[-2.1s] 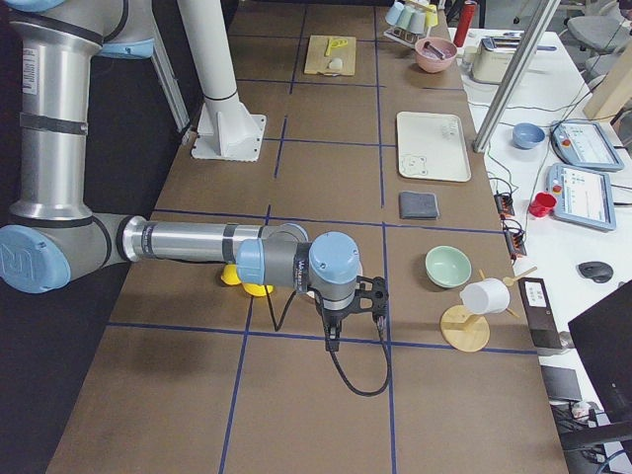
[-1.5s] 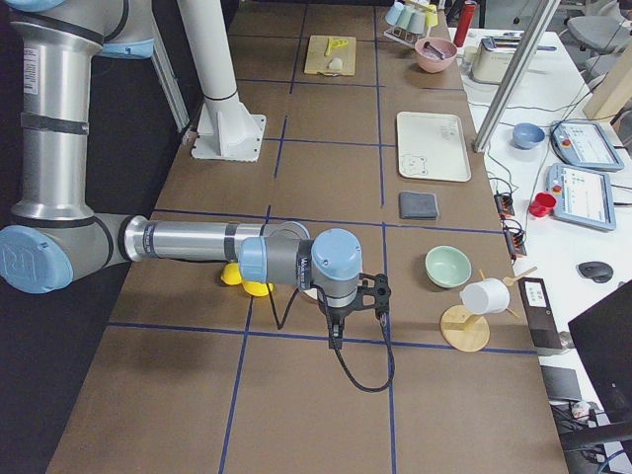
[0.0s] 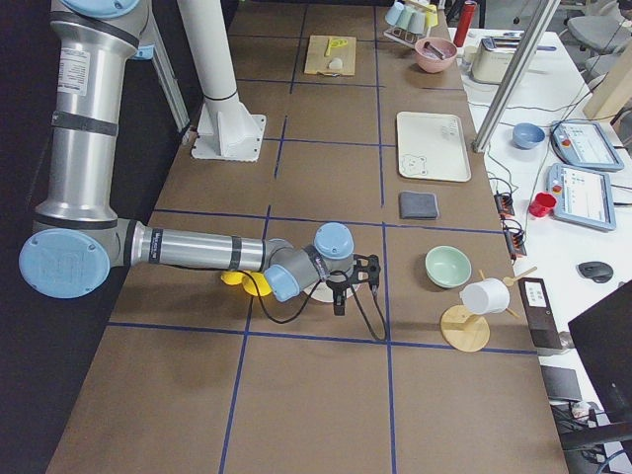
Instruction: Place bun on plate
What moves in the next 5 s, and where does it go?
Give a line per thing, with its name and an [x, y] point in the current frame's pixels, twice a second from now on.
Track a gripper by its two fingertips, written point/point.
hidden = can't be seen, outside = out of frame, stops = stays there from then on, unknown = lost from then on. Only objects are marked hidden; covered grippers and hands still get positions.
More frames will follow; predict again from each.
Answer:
round cream plate: [333, 274] [333, 274] [333, 273] [333, 269] [334, 266] [338, 249] [354, 195] [369, 142] [347, 134] [341, 137] [339, 140]
robot's right gripper: [342, 280]/[342, 310] [331, 287]/[329, 315] [329, 290]/[327, 316] [327, 294]/[326, 312] [326, 302]/[326, 304] [335, 281]/[335, 282] [370, 214]/[370, 215] [362, 164]/[362, 166] [340, 150]/[340, 151] [336, 152]/[335, 153] [335, 152]/[334, 159]

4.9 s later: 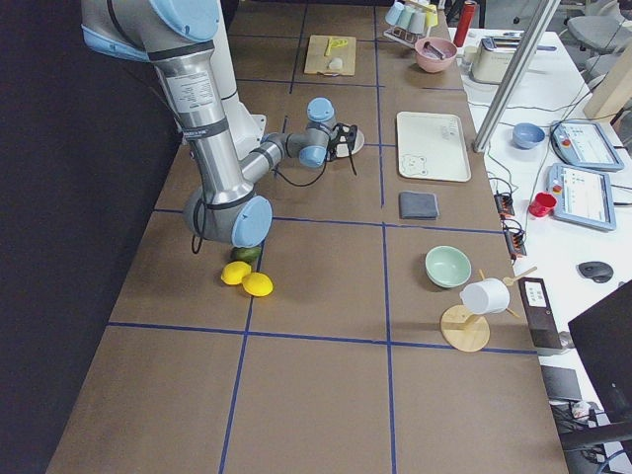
robot's left gripper: outside outside outside/[353, 6] [345, 20]/[345, 28] [337, 43]/[338, 52] [332, 56]/[333, 66] [333, 59]/[333, 69] [333, 61]/[333, 69] [333, 64]/[333, 68] [333, 64]/[333, 67] [339, 58]/[339, 61]
robot's right gripper: [335, 154]/[334, 157] [336, 141]/[333, 158] [346, 132]/[342, 153] [368, 154]/[369, 174] [376, 187]/[382, 209] [375, 215]/[383, 240] [373, 222]/[380, 248] [373, 223]/[380, 249] stops

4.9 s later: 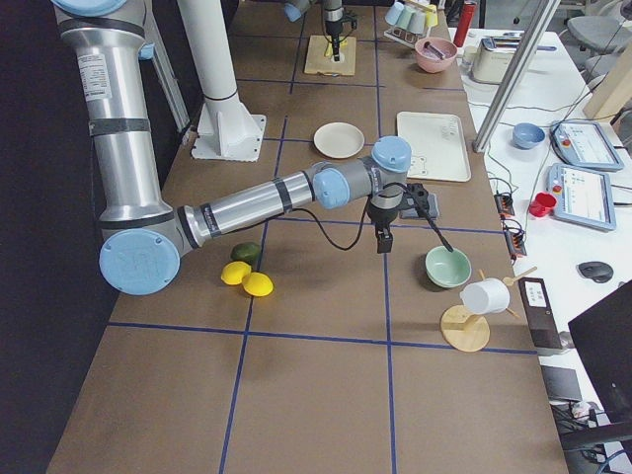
small white bun: [338, 57] [343, 69] [343, 89] [340, 112] [339, 126] [338, 139] stops
robot's left gripper: [336, 59]/[336, 62] [345, 63]/[345, 66] [342, 90]/[342, 93] [336, 116]/[337, 120] [336, 134]/[337, 137] [337, 138]/[338, 142] [337, 131]/[339, 144] [342, 118]/[344, 133] [351, 76]/[350, 90] [360, 29]/[355, 41] outside/[359, 5]
robot's right gripper: [374, 225]/[380, 252] [365, 249]/[372, 279] [345, 297]/[350, 332] [341, 311]/[344, 348] [342, 310]/[345, 347] [343, 310]/[346, 347] [343, 309]/[347, 346] [345, 309]/[348, 347] [351, 309]/[353, 347] [357, 303]/[359, 340] [357, 302]/[359, 338]

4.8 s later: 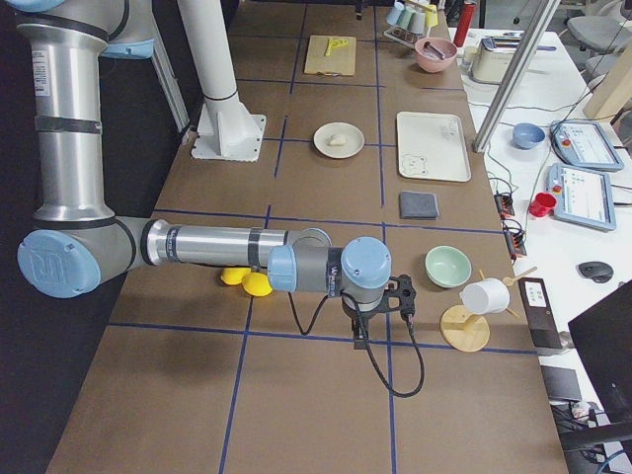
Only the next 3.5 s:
robot's left gripper: [363, 9]/[357, 21] outside outside stops

